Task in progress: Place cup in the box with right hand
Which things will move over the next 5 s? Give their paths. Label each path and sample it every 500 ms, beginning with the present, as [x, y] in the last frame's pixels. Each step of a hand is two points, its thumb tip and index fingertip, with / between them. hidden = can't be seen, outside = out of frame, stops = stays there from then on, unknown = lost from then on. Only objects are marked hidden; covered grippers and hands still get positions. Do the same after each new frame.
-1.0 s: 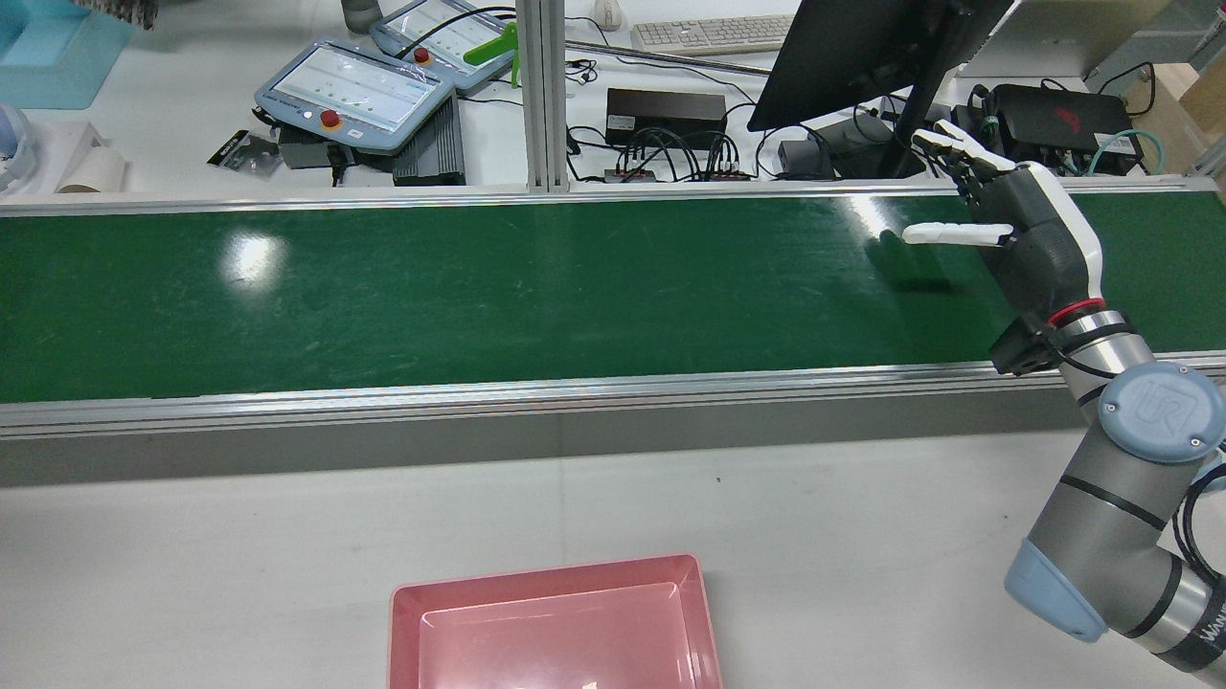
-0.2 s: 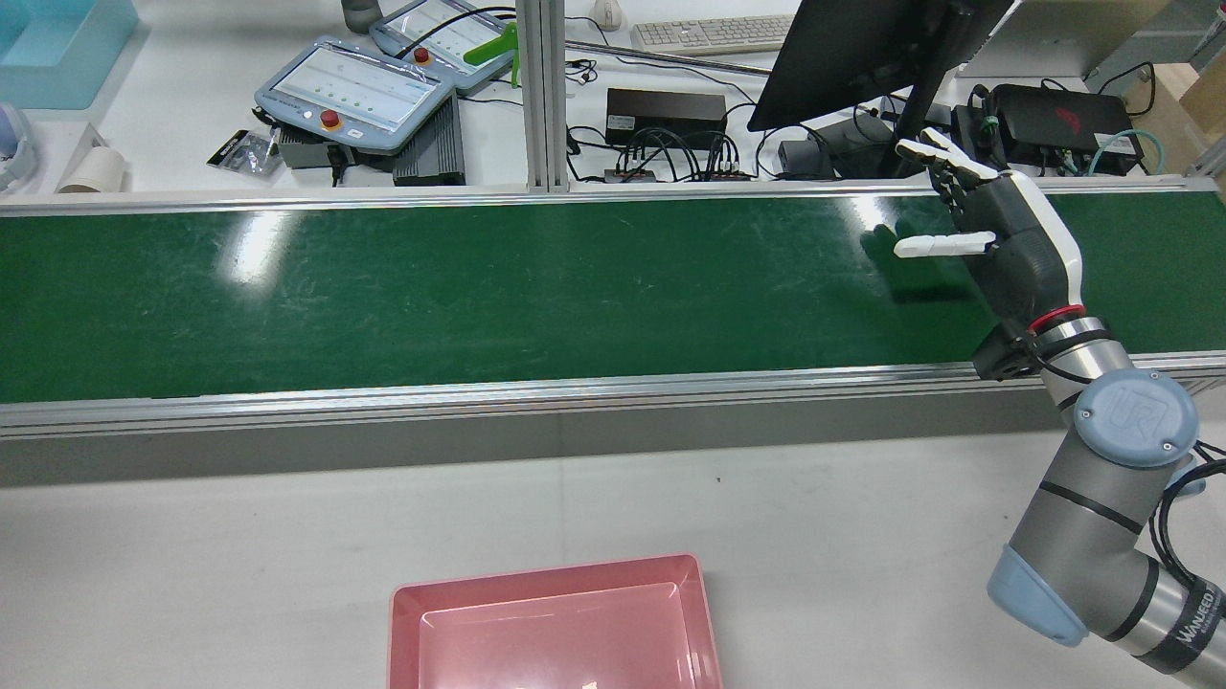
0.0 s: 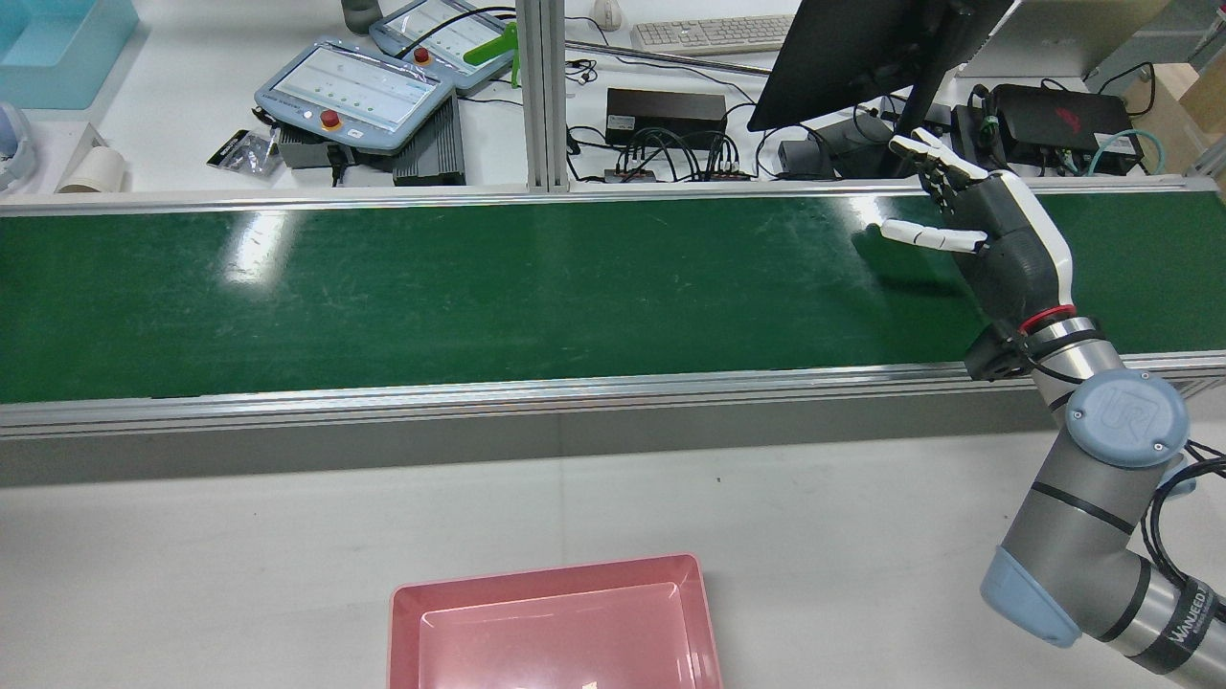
blue plastic cup: hidden [7, 247] [96, 241] [188, 238] [281, 236] [373, 233] [463, 230] [554, 229] [641, 227] [725, 225] [809, 222]
right robot hand: [879, 228]/[891, 140] [877, 249]/[881, 155] [870, 231]/[883, 145] [864, 225]/[879, 142] [867, 230]/[877, 142] [867, 227]/[877, 141] [863, 220]/[875, 140] [853, 224]/[866, 143] [849, 242]/[856, 152] [844, 249]/[848, 163] [844, 242]/[850, 163]

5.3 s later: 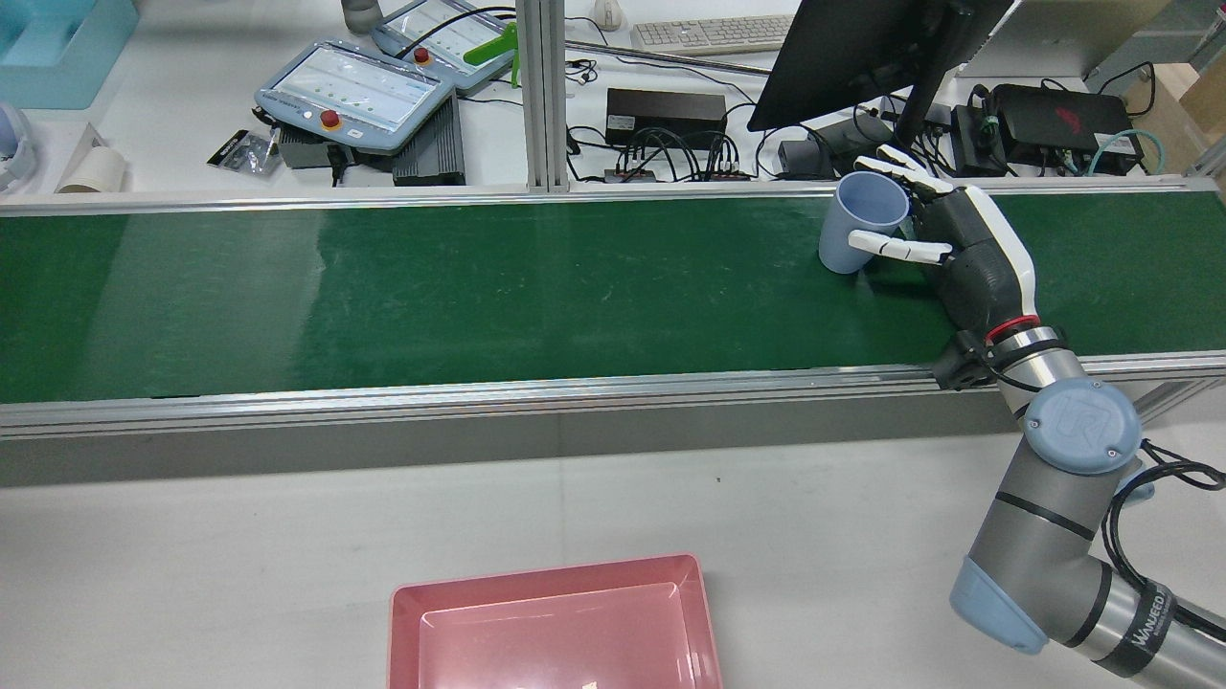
blue plastic cup: [862, 220] [932, 212] [980, 200] [945, 190] [814, 316] [665, 478] [591, 581] [560, 631] [553, 641] [542, 646] [541, 646]
right robot hand: [849, 237]/[856, 159] [886, 233]/[896, 156] [931, 213]/[941, 149] [895, 201]/[901, 147] [767, 349]/[766, 299] [625, 535]/[615, 488] [550, 638]/[517, 569] [550, 683]/[473, 563] [667, 606]/[561, 429] [873, 370]/[783, 240] outside

